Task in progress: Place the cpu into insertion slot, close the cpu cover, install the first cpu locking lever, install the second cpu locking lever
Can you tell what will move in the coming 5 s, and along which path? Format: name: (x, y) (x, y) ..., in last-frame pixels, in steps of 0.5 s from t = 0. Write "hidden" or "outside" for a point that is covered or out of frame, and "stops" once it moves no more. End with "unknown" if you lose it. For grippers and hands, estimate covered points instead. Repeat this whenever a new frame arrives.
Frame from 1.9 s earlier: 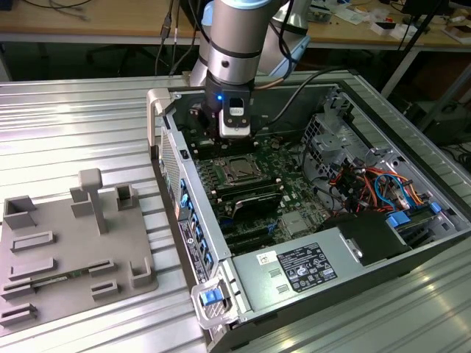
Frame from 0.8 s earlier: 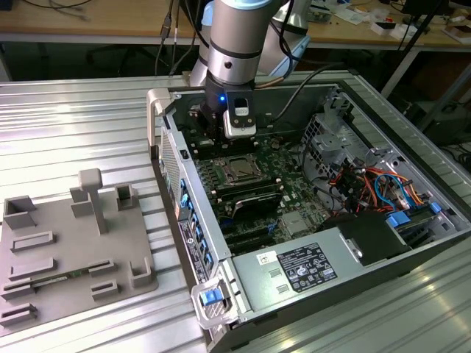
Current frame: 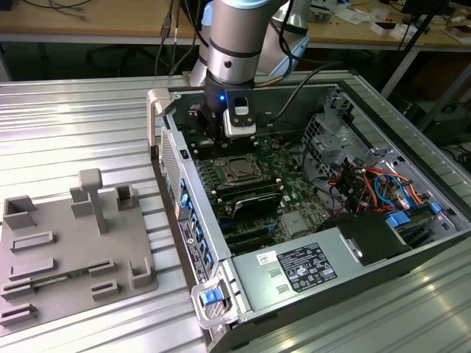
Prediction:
metal cpu locking lever: (220, 148) (220, 148) (219, 148) (219, 148) (219, 148) (219, 148) (218, 148) (218, 148) (218, 148) (222, 147) (229, 149)

